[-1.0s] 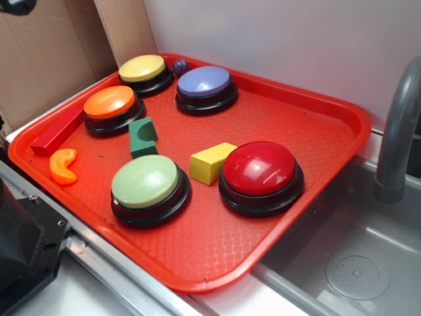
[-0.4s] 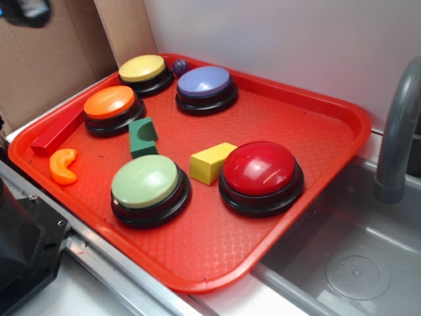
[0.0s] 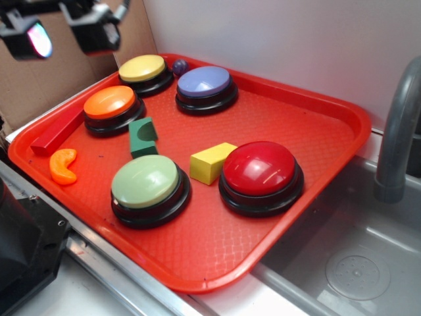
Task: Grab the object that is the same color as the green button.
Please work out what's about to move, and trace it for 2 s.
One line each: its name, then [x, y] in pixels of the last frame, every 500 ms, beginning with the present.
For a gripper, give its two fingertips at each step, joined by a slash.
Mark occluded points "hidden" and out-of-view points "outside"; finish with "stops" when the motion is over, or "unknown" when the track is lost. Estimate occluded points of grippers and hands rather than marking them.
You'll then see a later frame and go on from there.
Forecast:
green arch block: [143, 138] [143, 138] [143, 138] [140, 138] [130, 114]
robot's right gripper: [53, 64]/[107, 57] [103, 126]/[154, 115] [121, 153]/[166, 139] [134, 154]/[158, 146] [125, 118]/[147, 117]

